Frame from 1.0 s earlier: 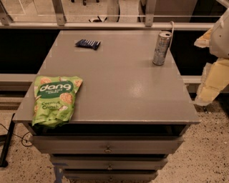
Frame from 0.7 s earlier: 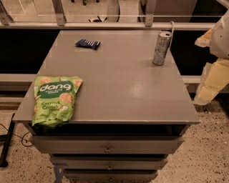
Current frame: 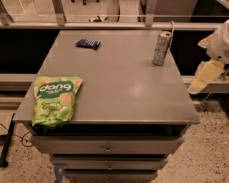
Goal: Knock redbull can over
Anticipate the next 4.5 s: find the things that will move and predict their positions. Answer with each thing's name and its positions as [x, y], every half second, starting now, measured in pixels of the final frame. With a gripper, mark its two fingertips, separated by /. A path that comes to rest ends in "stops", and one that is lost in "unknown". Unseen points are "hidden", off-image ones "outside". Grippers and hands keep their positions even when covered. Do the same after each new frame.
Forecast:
silver and blue Red Bull can: [162, 48] [162, 48] [162, 48] [162, 48] [162, 48] [157, 50] [144, 55] [134, 57] [133, 58] [133, 59]
robot gripper: [191, 91]/[199, 44] [180, 80]/[195, 43] [169, 73]/[186, 44] [160, 68]/[177, 44] [155, 66]/[171, 42] [151, 64]/[164, 41] [148, 64]/[159, 40] [145, 65]/[152, 41] [145, 67]/[151, 41] [150, 69]/[154, 41]

